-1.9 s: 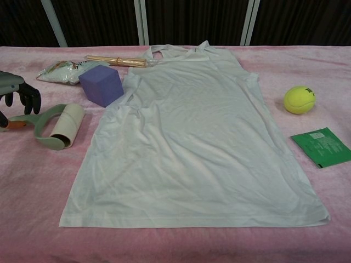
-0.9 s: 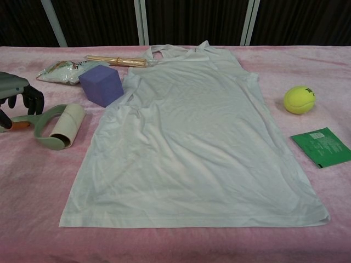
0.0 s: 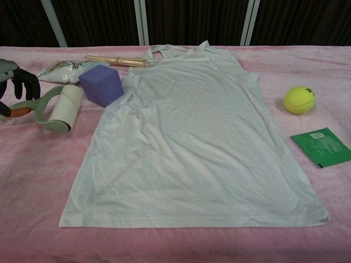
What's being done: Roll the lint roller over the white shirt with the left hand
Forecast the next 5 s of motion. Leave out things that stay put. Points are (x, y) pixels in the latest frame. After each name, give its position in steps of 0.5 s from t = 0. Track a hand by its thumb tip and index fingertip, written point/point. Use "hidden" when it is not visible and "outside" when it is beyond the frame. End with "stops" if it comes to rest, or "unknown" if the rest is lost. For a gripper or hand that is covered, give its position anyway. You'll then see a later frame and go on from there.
green lint roller: (50, 108) (60, 91) (100, 94) (127, 102) (133, 118) (140, 118) (166, 117) (180, 116) (161, 110) (136, 106) (143, 110)
five-fingered robot hand: (30, 110)/(37, 99) (38, 95)/(42, 85) (79, 94)/(84, 85) (109, 98)/(116, 90) (117, 111)/(125, 103) (125, 112)/(132, 104) (152, 113)/(158, 104) (164, 113)/(170, 104) (143, 106)/(150, 97) (118, 100)/(126, 92) (127, 105)/(134, 97)

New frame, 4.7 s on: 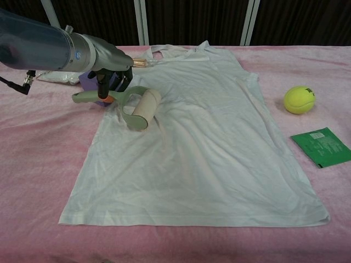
green lint roller: (128, 106) (152, 113) (183, 114) (192, 117) (149, 112) (114, 115) (133, 117) (167, 118) (146, 117) (124, 113) (123, 94)
five-fingered robot hand: (111, 100)/(119, 92) (137, 108)/(144, 100) (171, 110)/(176, 101) (177, 115)/(182, 106) (132, 106)/(139, 98) (97, 109)/(105, 101) (117, 111)/(125, 103) (152, 113)/(159, 104) (131, 111)/(138, 103) (108, 107)/(116, 99) (105, 89)/(114, 81)

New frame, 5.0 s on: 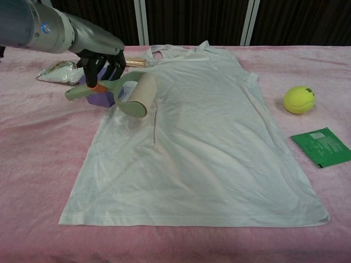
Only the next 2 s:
green lint roller: (123, 94) (52, 96) (50, 110) (57, 122) (58, 124)
five-fingered robot hand: (105, 89)/(114, 81) (24, 95)/(33, 86) (28, 109)/(37, 100) (23, 126)/(52, 102) (11, 121)/(49, 84)

